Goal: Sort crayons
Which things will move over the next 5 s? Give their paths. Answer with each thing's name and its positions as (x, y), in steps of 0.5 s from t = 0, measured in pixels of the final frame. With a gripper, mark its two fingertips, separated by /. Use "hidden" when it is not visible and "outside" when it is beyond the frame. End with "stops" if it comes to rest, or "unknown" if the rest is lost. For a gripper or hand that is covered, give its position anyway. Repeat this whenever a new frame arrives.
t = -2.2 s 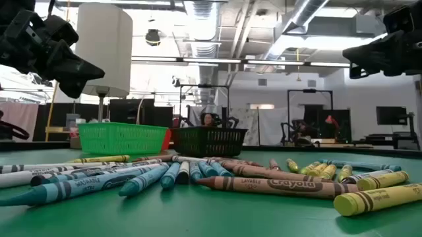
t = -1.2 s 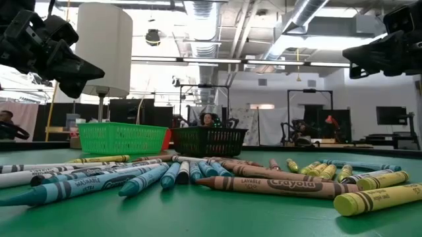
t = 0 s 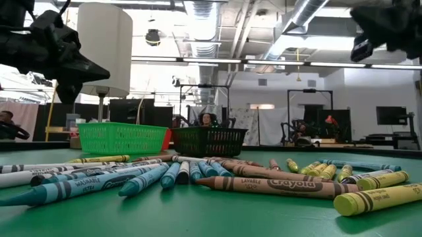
teal crayon: (359, 165) (359, 165) (359, 165) (359, 165) (359, 165) (359, 165) (359, 165) (359, 165) (359, 165) (354, 162) (330, 144)
robot's left gripper: (110, 75)/(110, 75) (112, 74)/(112, 74) (112, 78)/(112, 78) (112, 41)/(111, 37) (98, 22)/(95, 8) (99, 26)/(98, 12) (103, 38)/(103, 26) (98, 57)/(99, 48) (99, 79)/(101, 72) stops
robot's right gripper: (343, 17)/(343, 17) (339, 8)/(339, 8) (328, 39)/(328, 39) (322, 47)/(322, 47) (298, 39)/(298, 39) (268, 37)/(268, 37) (291, 90)/(291, 90) (310, 122)/(316, 130) (343, 151)/(351, 157) (345, 164)/(354, 169) (356, 181)/(357, 180)

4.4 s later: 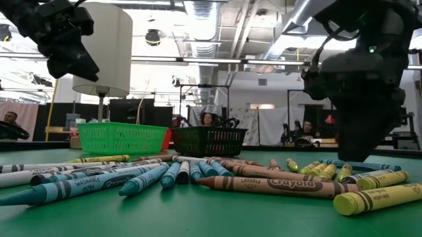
teal crayon: (359, 165) (335, 148) (310, 130) (278, 115) (237, 104) (209, 102) (203, 113) hidden hidden hidden hidden
robot's right gripper: (343, 160)/(352, 166) (355, 184)/(358, 183) (321, 148)/(321, 148) (255, 105)/(255, 105) (212, 83)/(212, 83) (204, 107)/(204, 107) (200, 113)/(204, 115) (226, 103)/(231, 107) (234, 82)/(233, 89) (227, 104)/(221, 109) (216, 95)/(211, 106)

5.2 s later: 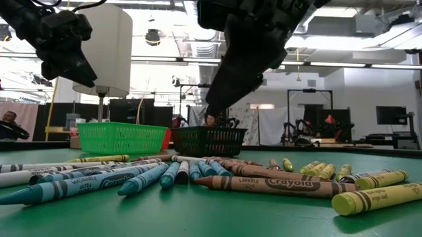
teal crayon: (207, 170) (207, 170) (207, 170) (207, 170) (207, 170) (214, 169) (218, 169) (220, 168) (222, 168) (238, 168) (248, 148)
teal crayon: (220, 169) (220, 169) (220, 169) (220, 169) (232, 170) (251, 170) (254, 170) (254, 170) (254, 170) (266, 171) (282, 171)
brown crayon: (232, 161) (232, 161) (232, 161) (232, 161) (235, 161) (257, 160) (267, 159) (273, 158) (278, 157) (284, 156) (288, 156)
brown crayon: (231, 165) (231, 165) (231, 165) (231, 165) (236, 164) (247, 161) (250, 160) stops
brown crayon: (284, 176) (284, 176) (284, 176) (284, 176) (285, 175) (290, 175) (292, 174) (292, 174) (293, 174) (299, 174) (315, 175)
black crayon with pale wrapper: (366, 177) (366, 177) (366, 177) (366, 177) (366, 177) (366, 177) (366, 177) (366, 177) (366, 177) (366, 177) (379, 178)
yellow crayon: (382, 180) (382, 180) (382, 180) (382, 180) (382, 180) (382, 180) (382, 180) (382, 180) (382, 180) (382, 180) (397, 182)
yellow crayon: (344, 173) (344, 173) (344, 173) (344, 173) (344, 173) (344, 173) (344, 173) (344, 173) (344, 173) (344, 173) (358, 174)
yellow crayon: (327, 172) (327, 172) (327, 172) (327, 172) (327, 172) (329, 172) (330, 172) (330, 172) (330, 172) (331, 172) (345, 174)
robot's right gripper: (211, 97)/(210, 108) (214, 94)/(215, 108) (224, 129)/(218, 136) (214, 135)/(207, 138) (214, 160)/(207, 158) (229, 164)/(223, 163) (196, 109)/(203, 113) (203, 125)/(221, 133) (207, 161)/(227, 164) (230, 169)/(244, 169) (241, 171)/(242, 171)

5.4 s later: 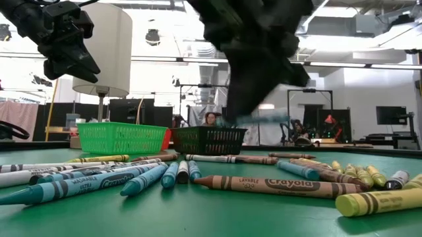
teal crayon: (252, 120) (226, 105) (200, 90) (202, 102) (206, 115) (207, 115) (208, 116) hidden hidden hidden hidden
brown crayon: (292, 155) (295, 155) (299, 155) (302, 155) stops
robot's right gripper: (231, 119)/(232, 119) (205, 94)/(205, 94) (196, 92)/(196, 92) (200, 104)/(201, 104) (204, 113)/(204, 113) (205, 114)/(205, 114) (206, 120)/(206, 120) (203, 130)/(206, 130) (213, 92)/(219, 93) (277, 53)/(280, 56) (315, 92)/(317, 94)

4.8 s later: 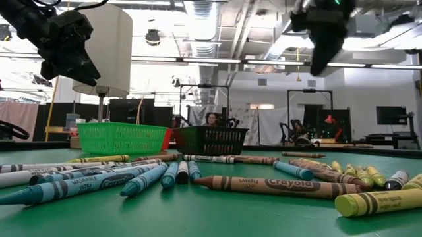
brown crayon: (303, 155) (303, 155) (302, 155) (302, 155) (303, 155) (293, 142) (246, 104) (194, 96) (157, 102) (150, 117) (157, 123)
robot's right gripper: (310, 76)/(313, 78) (319, 119)/(322, 120) (298, 139)/(301, 139) (298, 155)/(301, 154) (304, 169)/(306, 167) (296, 152)/(296, 152) (241, 100)/(241, 100) (186, 97)/(186, 97) (155, 101)/(155, 101) (152, 116)/(152, 116) (156, 121)/(156, 121)

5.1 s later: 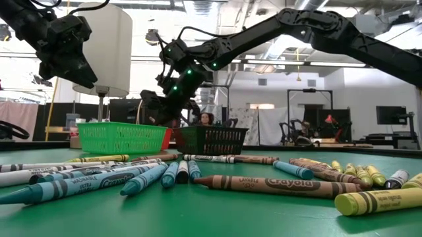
brown crayon: (251, 159) (251, 159) (251, 159) (251, 159) (251, 159) (251, 159) (251, 159) (251, 159) (251, 157) (251, 147) (251, 138)
robot's right gripper: (158, 123)/(158, 123) (158, 133)/(158, 133) (155, 134)/(159, 135) (162, 98)/(167, 99) (231, 35)/(234, 36) (286, 36)/(288, 39) (263, 99)/(266, 100) (240, 142)/(243, 141) (245, 154)/(247, 152) (253, 163)/(255, 162) (256, 161)/(256, 161)

